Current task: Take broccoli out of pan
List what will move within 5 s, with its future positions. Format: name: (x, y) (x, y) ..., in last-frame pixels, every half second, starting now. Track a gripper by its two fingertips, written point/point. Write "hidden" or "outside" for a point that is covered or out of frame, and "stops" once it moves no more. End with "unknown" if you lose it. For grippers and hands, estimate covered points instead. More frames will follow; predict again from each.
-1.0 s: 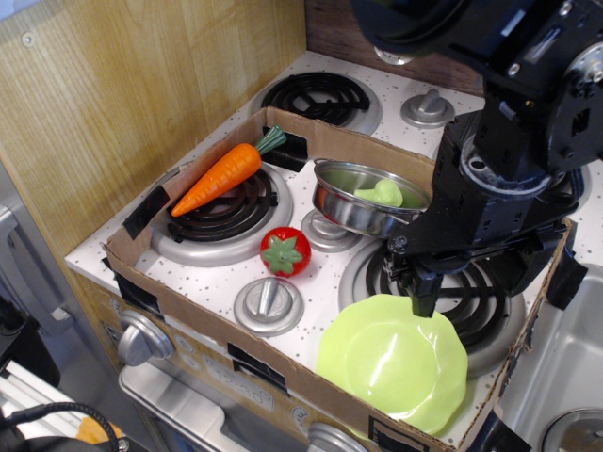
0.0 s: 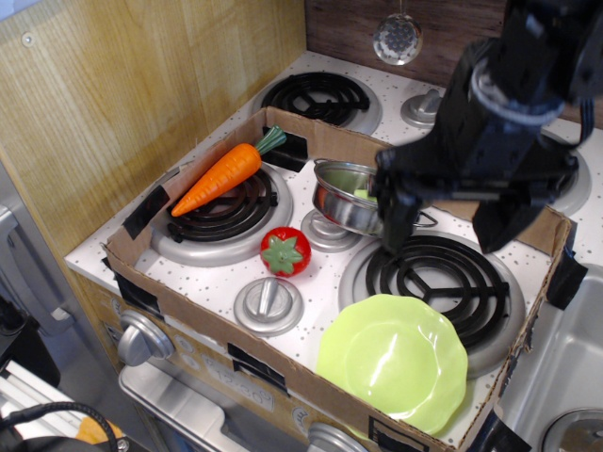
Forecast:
green toy broccoli: (381, 195) (381, 195) (381, 195) (381, 195) (381, 195) (381, 195) (381, 195) (386, 187) (397, 136) (309, 138) (241, 195)
black robot gripper: (393, 250)/(489, 250) (364, 162)/(447, 188) (346, 149)/(417, 177) (343, 168)/(411, 193) (341, 186)/(405, 208) (346, 194)/(406, 211) (351, 202)/(406, 215) (367, 194)/(400, 202) (372, 140)/(419, 156) (280, 143)/(334, 159) (213, 204)/(268, 213)

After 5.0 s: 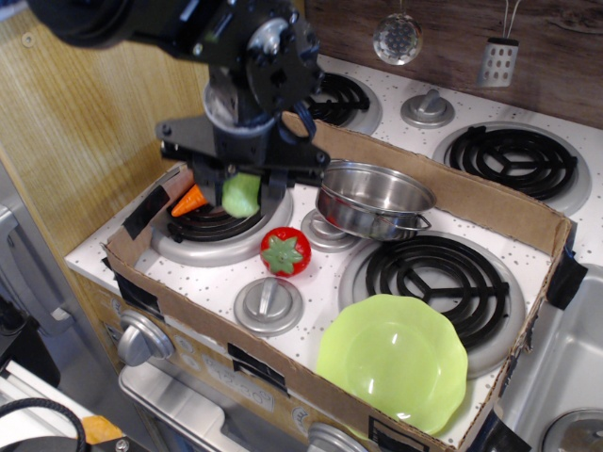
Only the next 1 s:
green toy broccoli: (241, 195) (213, 250) (229, 275)
black robot gripper: (213, 204)/(268, 213) (182, 262)/(239, 265) (183, 281)/(246, 282)

